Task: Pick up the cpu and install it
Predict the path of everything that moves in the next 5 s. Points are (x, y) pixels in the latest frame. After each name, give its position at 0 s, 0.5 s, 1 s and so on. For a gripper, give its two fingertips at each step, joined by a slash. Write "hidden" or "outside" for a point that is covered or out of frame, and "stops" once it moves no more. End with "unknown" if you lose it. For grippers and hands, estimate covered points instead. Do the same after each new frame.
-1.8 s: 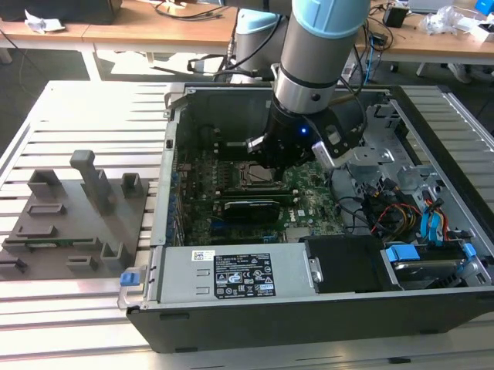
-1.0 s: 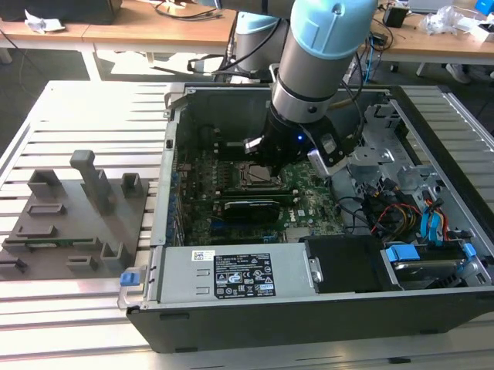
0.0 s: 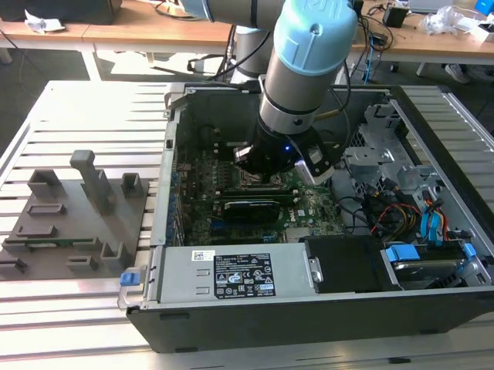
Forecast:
gripper: (264, 180)/(264, 180) (262, 183)/(262, 183) (260, 184)/(259, 184) (257, 184)/(257, 184) (256, 185)/(256, 185) (256, 186)/(255, 186) (253, 187)/(253, 187) (248, 188)/(248, 188) (243, 188)/(242, 188) (240, 189)/(240, 189) (239, 190)/(238, 190)

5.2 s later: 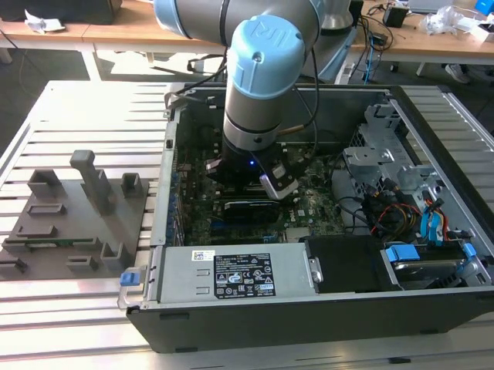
gripper: (238, 190)/(238, 190) (238, 188)/(238, 188) (238, 187)/(237, 187) (237, 186)/(237, 186) (238, 182)/(238, 182) (244, 180)/(244, 180) (255, 179)/(254, 179) (260, 177)/(259, 177) (260, 174)/(260, 174) (261, 171)/(261, 171) (262, 166)/(261, 166)

